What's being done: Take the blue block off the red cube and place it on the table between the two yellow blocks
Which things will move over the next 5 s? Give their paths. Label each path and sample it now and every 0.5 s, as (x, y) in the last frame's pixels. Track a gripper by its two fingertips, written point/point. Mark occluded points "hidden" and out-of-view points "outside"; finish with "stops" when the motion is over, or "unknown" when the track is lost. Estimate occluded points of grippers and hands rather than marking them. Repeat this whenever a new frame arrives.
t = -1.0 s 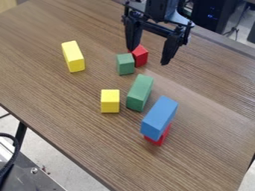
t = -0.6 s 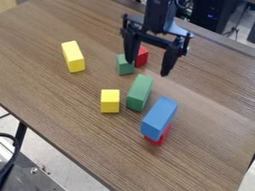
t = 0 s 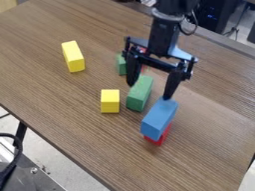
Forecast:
blue rectangular block: (159, 118) (159, 118) (159, 119) (161, 121) (160, 83) (156, 40) (147, 21) (138, 18) (129, 26) (120, 35) (107, 52)
black robot gripper: (131, 86)/(167, 99) (139, 102)/(175, 119) (145, 111)/(177, 128) (148, 118)/(173, 133) (147, 84)/(173, 94) (143, 45)/(171, 50) (135, 29)/(159, 29) (126, 28)/(148, 24) (116, 36)/(138, 29) (106, 43)/(128, 35) (96, 50)/(118, 43)

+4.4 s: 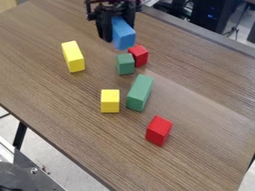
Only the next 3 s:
blue rectangular block: (122, 32) (110, 49) (97, 65) (91, 73) (90, 75) stops
black robot gripper: (108, 42)/(130, 34) (98, 49)/(120, 41) (87, 55)/(109, 49) (88, 50)/(113, 47) (97, 38)/(125, 39) (108, 40)/(137, 47) (118, 49)/(145, 60)

